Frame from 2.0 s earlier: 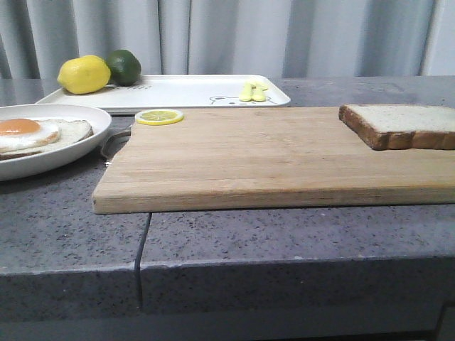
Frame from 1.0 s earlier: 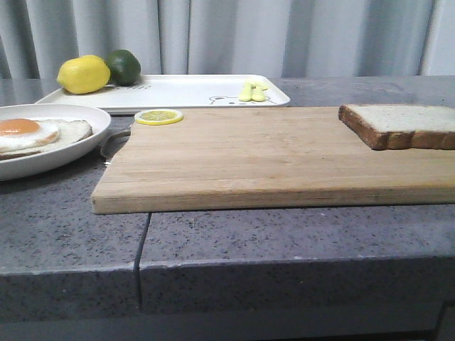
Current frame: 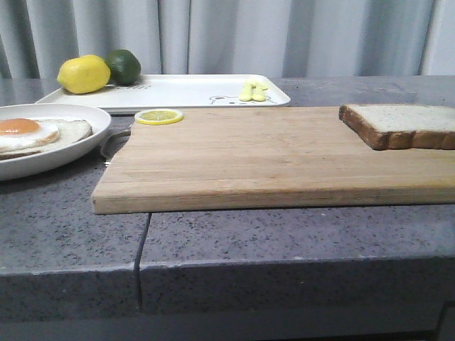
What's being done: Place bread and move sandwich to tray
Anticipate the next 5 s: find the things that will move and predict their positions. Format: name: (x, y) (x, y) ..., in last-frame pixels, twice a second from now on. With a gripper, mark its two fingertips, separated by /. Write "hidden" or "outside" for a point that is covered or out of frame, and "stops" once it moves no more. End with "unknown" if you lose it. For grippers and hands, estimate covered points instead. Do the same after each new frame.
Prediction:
plain bread slice: (402, 126) (402, 126) (401, 126) (389, 95) (364, 18) (230, 20) (96, 21) (50, 50) (34, 86) (30, 85) (33, 96)
robot's right gripper: outside outside outside outside outside outside outside (85, 25)/(94, 36) (78, 67)/(87, 77) (66, 68)/(75, 78) (69, 83)/(77, 92)

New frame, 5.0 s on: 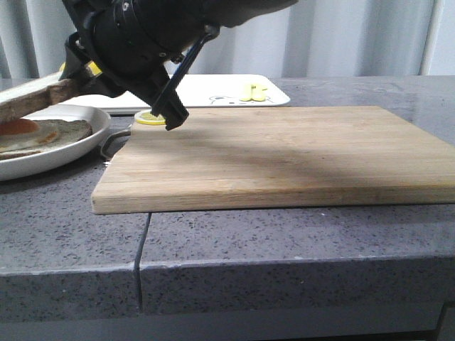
plain bread slice: (33, 96) (38, 97) (44, 105) (46, 110) stops
robot's right gripper: (69, 83)/(77, 92) (67, 82)/(84, 100) (58, 72)/(94, 109) (55, 68)/(98, 113) (66, 29)/(112, 76) outside outside outside outside outside outside

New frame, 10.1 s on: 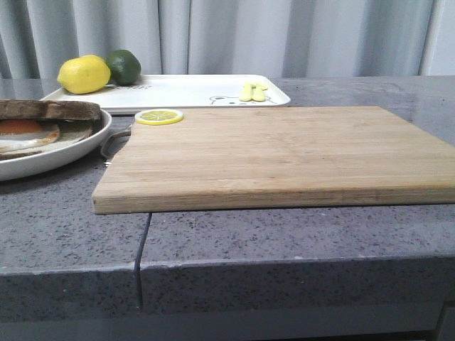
plain bread slice: (46, 110) (43, 104) (68, 71) (93, 38) (119, 5) (137, 24) (156, 42) (171, 57) (172, 56) (171, 59) (171, 65)
round white plate: (44, 141) (43, 134) (68, 99) (92, 64) (117, 29) (135, 47) (153, 66) (167, 80) (168, 79) (167, 81) (167, 86)
fried egg: (23, 134) (23, 126) (55, 91) (86, 56) (118, 21) (136, 39) (154, 58) (169, 72) (170, 72) (169, 74) (169, 81)
egg-topped bread slice: (41, 141) (40, 136) (68, 99) (96, 62) (124, 26) (142, 44) (159, 62) (173, 76) (174, 76) (173, 78) (173, 84)
robot's left gripper: outside outside outside outside (56, 37)/(57, 36) (98, 47)/(98, 46) (115, 66)/(116, 65) (122, 83)/(123, 82) (121, 83)/(122, 82) (119, 84)/(119, 83) (120, 92)/(121, 91)

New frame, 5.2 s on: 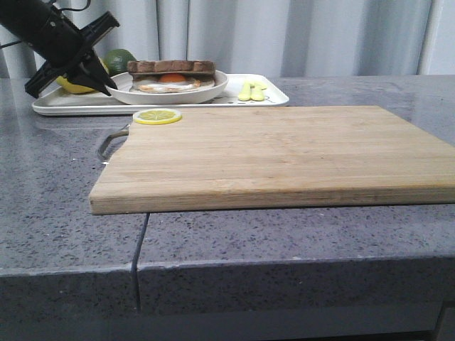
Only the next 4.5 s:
robot's left gripper: (121, 92)/(121, 92) (118, 93)/(119, 92) (115, 95)/(122, 89) (108, 91)/(123, 77) outside outside outside outside outside outside

